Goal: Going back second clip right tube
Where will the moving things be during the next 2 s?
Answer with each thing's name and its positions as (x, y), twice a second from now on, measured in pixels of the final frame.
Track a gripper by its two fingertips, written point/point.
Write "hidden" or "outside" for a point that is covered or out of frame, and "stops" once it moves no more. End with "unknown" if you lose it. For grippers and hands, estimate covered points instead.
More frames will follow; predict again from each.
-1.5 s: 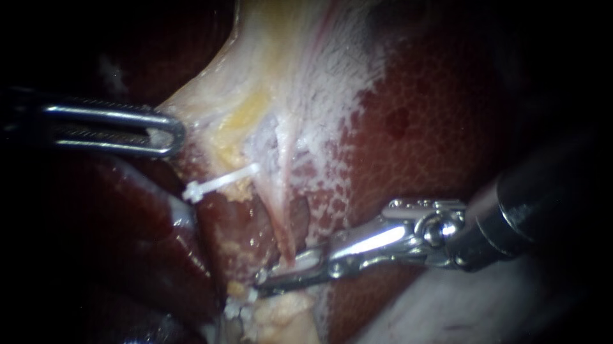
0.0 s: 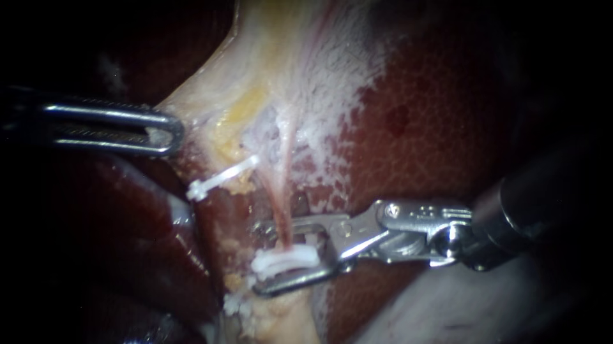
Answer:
white surgical clip: (285, 260) (287, 259) (289, 259) (292, 257) (297, 254)
pale gallbladder tissue: (259, 97) (259, 98) (260, 99) (264, 100) (273, 101)
left gripper: (182, 138)/(178, 130) (181, 137)/(177, 130) (185, 141)/(181, 133) (191, 145)/(188, 137) (206, 152)/(202, 143)
right gripper: (257, 228)/(254, 290) (283, 228)/(282, 289) (332, 204)/(334, 268) (361, 183)/(363, 249) (369, 183)/(371, 249)

